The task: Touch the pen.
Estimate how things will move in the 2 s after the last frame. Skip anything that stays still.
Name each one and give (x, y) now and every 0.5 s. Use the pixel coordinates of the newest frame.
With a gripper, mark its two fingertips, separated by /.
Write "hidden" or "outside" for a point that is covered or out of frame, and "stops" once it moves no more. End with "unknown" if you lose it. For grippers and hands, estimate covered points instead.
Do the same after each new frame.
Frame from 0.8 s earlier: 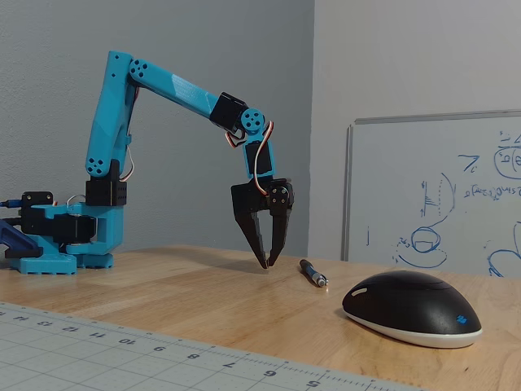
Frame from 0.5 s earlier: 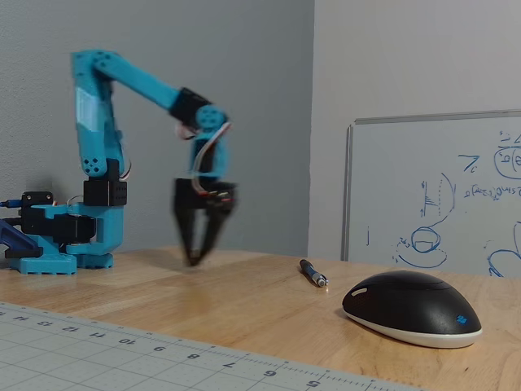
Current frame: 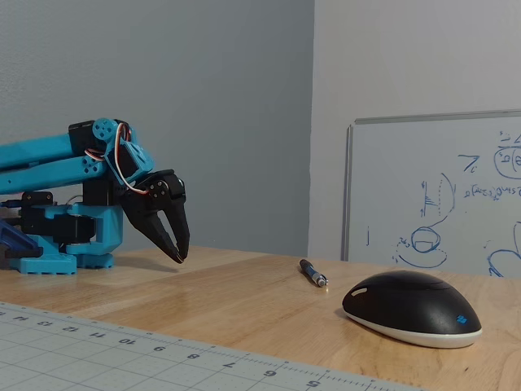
gripper: (183, 262)/(183, 262) (205, 243)/(205, 243) (285, 244)/(285, 244) (322, 266)/(322, 266) (322, 269)/(322, 269)

